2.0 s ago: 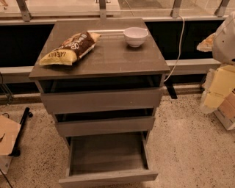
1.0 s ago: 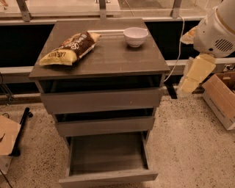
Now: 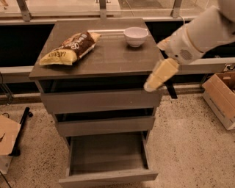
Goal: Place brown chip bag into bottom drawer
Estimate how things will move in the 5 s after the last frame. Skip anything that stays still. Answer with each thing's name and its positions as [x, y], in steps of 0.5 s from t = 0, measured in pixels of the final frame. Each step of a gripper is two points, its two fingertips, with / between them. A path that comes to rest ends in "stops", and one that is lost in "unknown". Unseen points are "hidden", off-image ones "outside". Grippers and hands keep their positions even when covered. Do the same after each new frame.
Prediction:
robot gripper: [149, 90]/[146, 86] [116, 73]/[113, 70] [107, 71]/[105, 68] [101, 71]/[99, 67] [83, 66]/[82, 62] [65, 61]/[64, 56] [50, 60]/[51, 54] [53, 62]/[54, 55] [55, 64]/[58, 55] [64, 58]/[66, 52] [72, 55]/[72, 51]

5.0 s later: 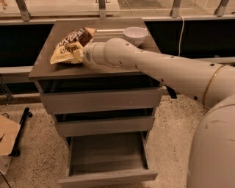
brown chip bag: [73, 46] [76, 52] [78, 63] [69, 99] [70, 154] [82, 153] [89, 145] [96, 142] [103, 139] [110, 139] [113, 140]
robot gripper: [72, 55]/[72, 51] [78, 60]/[80, 56] [81, 74]/[85, 69] [70, 105]/[78, 99] [76, 144]/[87, 137] [88, 144]/[98, 137] [90, 136]/[98, 131] [97, 134]/[104, 130] [105, 132]/[111, 128] [113, 133]/[117, 130] [116, 135]/[120, 131]

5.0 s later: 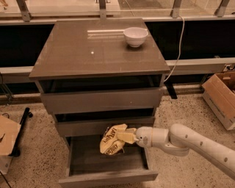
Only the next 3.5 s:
brown chip bag: [113, 140] [111, 139] [111, 142] [112, 151] [109, 157] [109, 157] [108, 157] [113, 156]
robot gripper: [116, 135]/[120, 131] [114, 134]/[118, 131] [115, 137]/[119, 134] [115, 146]/[119, 144] [112, 152]/[115, 151] [112, 152]/[115, 151] [111, 152]/[114, 151] [109, 154]/[114, 147]

